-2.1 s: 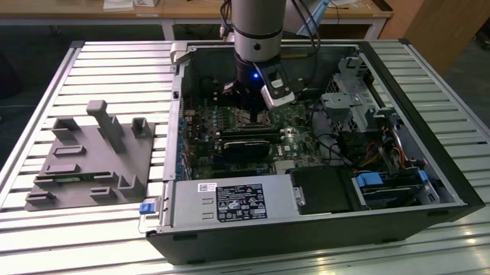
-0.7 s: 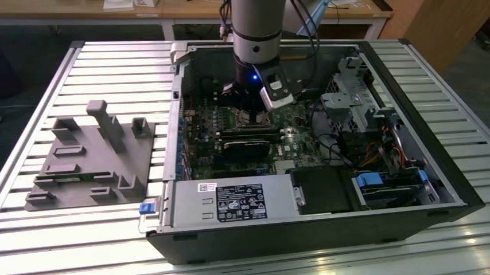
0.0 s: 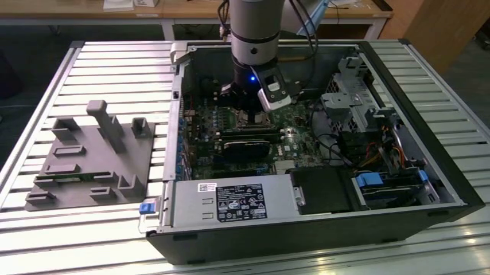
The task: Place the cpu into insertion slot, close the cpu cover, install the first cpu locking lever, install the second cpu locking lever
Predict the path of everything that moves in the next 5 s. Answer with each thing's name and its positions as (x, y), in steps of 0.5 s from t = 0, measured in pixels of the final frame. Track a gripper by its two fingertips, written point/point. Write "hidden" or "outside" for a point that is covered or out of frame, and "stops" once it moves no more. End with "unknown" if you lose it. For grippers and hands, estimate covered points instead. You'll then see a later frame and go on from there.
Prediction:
gripper: (252, 125)/(252, 125) (251, 127)/(251, 127) (251, 127)/(251, 127) (251, 127)/(251, 127) (251, 128)/(251, 128) (250, 128)/(250, 128) (249, 130)/(249, 129) (248, 130)/(248, 130) (246, 129)/(246, 129) (245, 130)/(244, 130) (244, 133)/(244, 133)

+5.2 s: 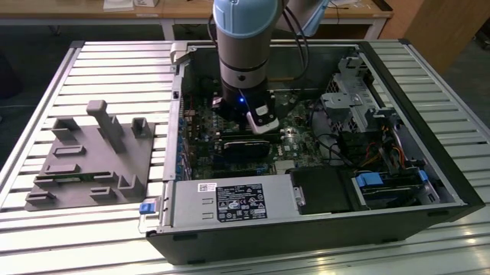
gripper: (244, 133)/(244, 133) (242, 132)/(242, 132) (240, 132)/(240, 132) (239, 131)/(239, 131) (238, 131)/(238, 131) (237, 132)/(237, 132) (235, 132)/(235, 132) (235, 132)/(235, 132) (235, 132)/(235, 132) (235, 131)/(235, 131) (235, 128)/(235, 128)

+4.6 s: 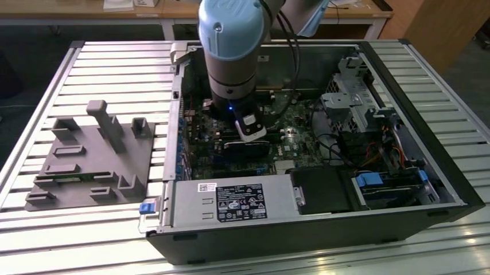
gripper: (235, 131)/(235, 131) (235, 127)/(235, 127) (235, 126)/(235, 126) (235, 126)/(235, 126) (238, 127)/(238, 127) (243, 127)/(243, 127) (246, 127)/(246, 127) (248, 126)/(248, 126) (250, 124)/(250, 124) (251, 121)/(251, 121) (253, 120)/(253, 120)

